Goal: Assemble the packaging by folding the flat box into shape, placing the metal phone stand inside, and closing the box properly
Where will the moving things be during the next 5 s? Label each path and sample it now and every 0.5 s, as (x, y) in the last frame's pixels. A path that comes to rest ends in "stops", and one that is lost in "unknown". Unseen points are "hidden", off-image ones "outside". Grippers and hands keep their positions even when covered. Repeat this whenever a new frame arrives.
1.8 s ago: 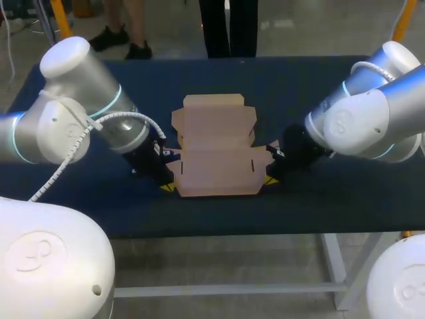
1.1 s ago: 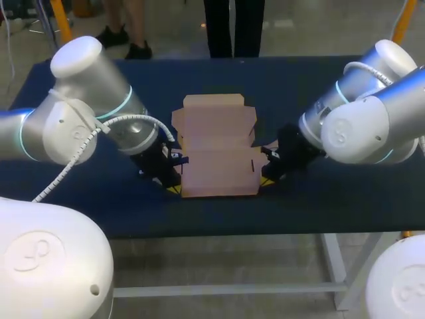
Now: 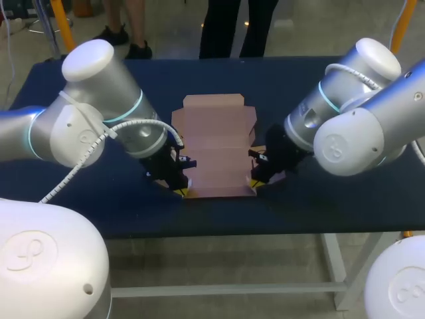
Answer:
robot's left gripper: (182, 189) (186, 189) (189, 191) (190, 193) (188, 194) (189, 196) (189, 189) (177, 170) (161, 153) (150, 139) (147, 130)
robot's right gripper: (256, 183) (253, 185) (252, 187) (250, 189) (250, 190) (249, 193) (249, 185) (263, 173) (275, 153) (288, 139) (287, 130)

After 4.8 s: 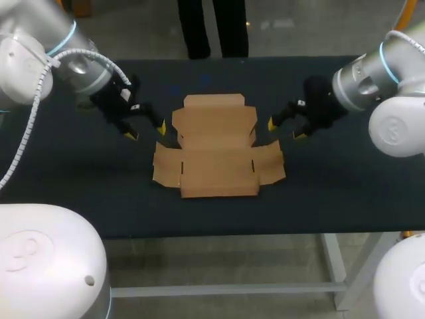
robot's left gripper: (147, 131) (146, 132) (145, 125) (145, 114) (147, 114) (145, 114) (143, 116) (141, 117) (141, 119) (142, 120) (146, 114)
robot's right gripper: (287, 130) (287, 130) (288, 119) (278, 114) (267, 112) (260, 114) (254, 116) (251, 118) (250, 119) (250, 116) (252, 111)

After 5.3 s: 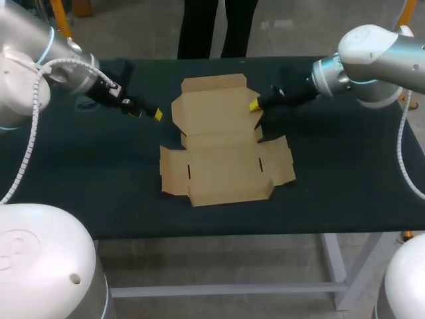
brown cardboard box: (224, 143) (223, 138) (220, 132) (216, 127) (213, 123) (211, 119) (208, 117) (207, 115) stops
robot's left gripper: (146, 113) (146, 114) (149, 105) (157, 96) (165, 90) (171, 86) (177, 83) (181, 81) stops
robot's right gripper: (255, 109) (256, 107) (256, 98) (253, 92) (252, 87) (249, 83) (247, 81) stops

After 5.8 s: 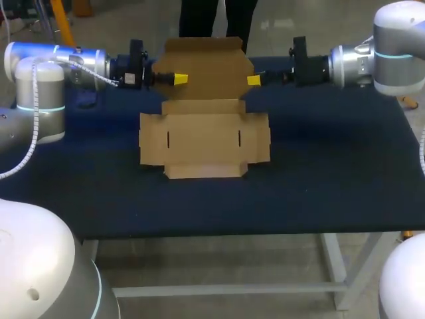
brown cardboard box: (205, 110) (206, 104) (210, 100) (211, 98) (213, 98) (216, 95) (220, 92) (223, 93) (224, 99) stops
robot's left gripper: (182, 77) (182, 70) (185, 66) (187, 66) (187, 65) (193, 63) (196, 61) (198, 64) (200, 70) (200, 71) (200, 75)
robot's right gripper: (255, 79) (276, 88) (292, 104) (297, 112) (293, 112) (299, 127) (304, 141) (303, 150) (299, 154) (288, 155) (275, 157)

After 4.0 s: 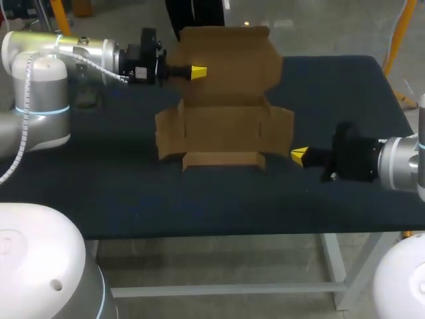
robot's right gripper: (299, 154) (288, 155) (275, 157) (268, 158) (260, 160) (243, 162) (234, 163) (229, 161) (225, 160) stops

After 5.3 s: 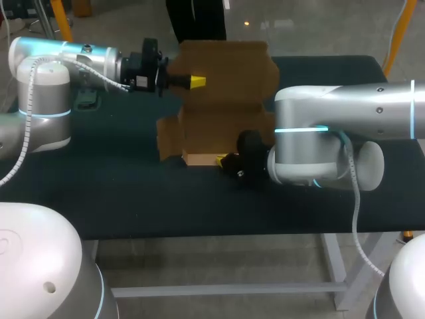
brown cardboard box: (224, 104) (224, 108) (225, 114) (226, 116) (226, 119) stops
robot's left gripper: (199, 79) (200, 86) (202, 97) (202, 102) (202, 107) stops
robot's right gripper: (222, 160) (222, 160) (223, 160) (223, 160) (223, 160) (223, 160) (223, 160) (223, 160) (223, 160) (223, 159) (230, 165)

